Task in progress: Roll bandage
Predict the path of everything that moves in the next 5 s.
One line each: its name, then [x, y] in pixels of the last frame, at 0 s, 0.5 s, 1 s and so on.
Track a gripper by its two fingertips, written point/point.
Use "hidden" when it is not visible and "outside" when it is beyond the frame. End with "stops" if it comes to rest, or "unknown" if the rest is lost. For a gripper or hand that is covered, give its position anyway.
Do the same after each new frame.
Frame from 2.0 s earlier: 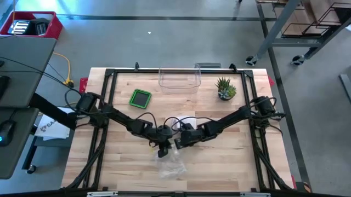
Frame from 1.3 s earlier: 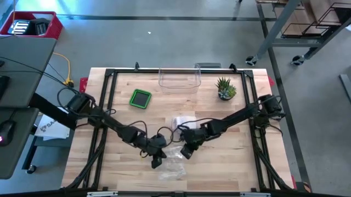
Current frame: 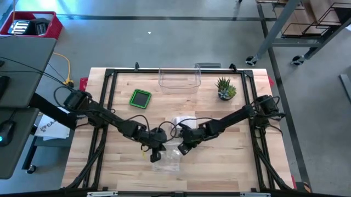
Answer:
robot's left gripper: [165, 150]/[165, 150] [165, 145]/[165, 145] [167, 146]/[167, 147] [164, 147]/[164, 147] [163, 147]/[163, 147] [162, 149]/[162, 149] [164, 146]/[164, 146] [169, 144]/[170, 147] [172, 144]/[172, 147] [176, 145]/[176, 145] [177, 145]/[177, 145]
robot's right gripper: [182, 148]/[182, 148] [180, 145]/[184, 140] [184, 144]/[184, 143] [184, 144]/[184, 144] [179, 144]/[179, 144] [181, 143]/[181, 143] [181, 144]/[181, 144] stops

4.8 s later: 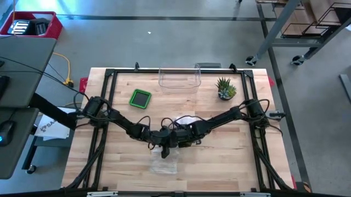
clear plastic bag: [165, 159] [165, 160] [170, 165] [165, 159] [165, 158] [165, 158] [165, 158] [165, 158] [164, 158] [162, 157] [160, 156]
robot's left gripper: [177, 145]/[177, 145] [175, 146]/[175, 146] [172, 150]/[172, 150] [162, 144]/[162, 144] [162, 143]/[162, 143] [165, 151]/[165, 151] [164, 154]/[164, 154] [165, 150]/[165, 150] [167, 161]/[167, 161] [163, 160]/[163, 160] [161, 159]/[161, 159]

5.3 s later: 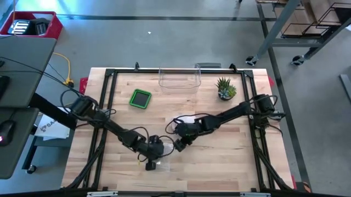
clear plastic bag: [159, 156] [160, 156] [160, 156] [161, 156] [162, 156] [163, 156] [163, 156] [164, 157] [166, 157] [164, 149] [162, 140]
robot's left gripper: [162, 157]/[162, 157] [162, 156]/[162, 156] [163, 158]/[163, 158] [163, 158]/[163, 158] [163, 158]/[163, 158] [163, 158]/[163, 158] [163, 157]/[163, 157] [163, 156]/[163, 156] [164, 156]/[164, 156] [158, 155]/[158, 156] [156, 126]/[155, 130]
robot's right gripper: [176, 148]/[179, 145] [176, 147]/[179, 144] [173, 148]/[177, 147] [170, 149]/[174, 149] [168, 146]/[171, 146] [167, 143]/[170, 143] [168, 144]/[171, 144] [169, 143]/[170, 143] [168, 142]/[168, 142] [168, 143]/[168, 143] [167, 131]/[167, 131]

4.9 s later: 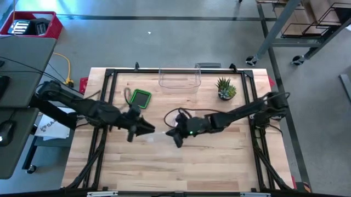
clear plastic bag: [161, 141] [166, 137] [169, 136] [169, 136] [169, 136] [170, 137] [171, 136] [173, 134] stops
robot's left gripper: [155, 129]/[155, 132] [168, 123]/[168, 129] [169, 126]/[169, 134] [170, 125]/[170, 133] [173, 128]/[173, 132] [170, 130]/[170, 132] [169, 132]/[169, 132] [173, 129]/[173, 129] [174, 129]/[174, 129] stops
robot's right gripper: [166, 133]/[166, 133] [173, 130]/[173, 130] [173, 129]/[173, 129] [173, 130]/[173, 130] [172, 130]/[172, 130] [172, 129]/[172, 129] [174, 125]/[174, 125] [176, 134]/[176, 126] stops

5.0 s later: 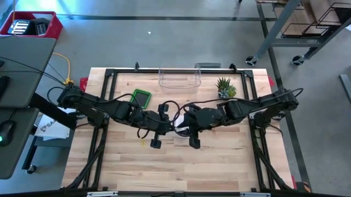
clear plastic bag: [175, 133] [175, 133] [176, 134] [175, 135] [167, 143] [151, 165] [149, 168] [149, 167] [149, 167] [149, 167] [151, 169]
robot's left gripper: [176, 129]/[176, 129] [176, 129]/[176, 129] [176, 129]/[176, 129] [179, 125]/[178, 129] [174, 125]/[173, 131] [156, 144]/[156, 144] [133, 172]/[134, 175] [128, 169]/[133, 172] [135, 167]/[140, 170] [139, 168]/[139, 168] [149, 167]/[149, 167]
robot's right gripper: [178, 133]/[178, 128] [177, 131]/[178, 129] [178, 131]/[178, 130] [179, 134]/[179, 134] [178, 132]/[178, 132] [187, 135]/[188, 130] [183, 147]/[185, 140] [181, 152]/[182, 145] [180, 149]/[181, 142] [187, 147]/[187, 146] [198, 149]/[198, 149]

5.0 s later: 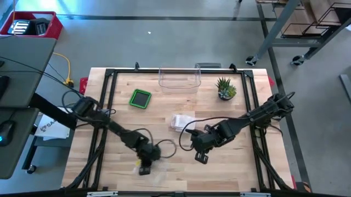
clear plastic bag: [151, 169] [183, 155] [184, 155] [184, 155] [181, 155] [178, 152] [183, 124] [178, 103] [178, 104] [178, 106] [179, 109]
robot's left gripper: [149, 167]/[149, 167] [170, 155]/[170, 155] [152, 151]/[152, 151] [151, 155]/[151, 155] [152, 154]/[152, 154] [155, 153]/[155, 153] [151, 102]/[150, 103] [154, 91]/[148, 88] [159, 93]/[154, 89] [159, 95]/[154, 92] [160, 96]/[157, 94]
robot's right gripper: [198, 149]/[198, 149] [200, 148]/[200, 148] [192, 145]/[195, 142] [191, 147]/[195, 141] [189, 154]/[192, 148] [190, 150]/[190, 150] [193, 125]/[193, 125] [190, 107]/[190, 107] [190, 109]/[190, 109] [191, 112]/[191, 112] [192, 114]/[192, 114]

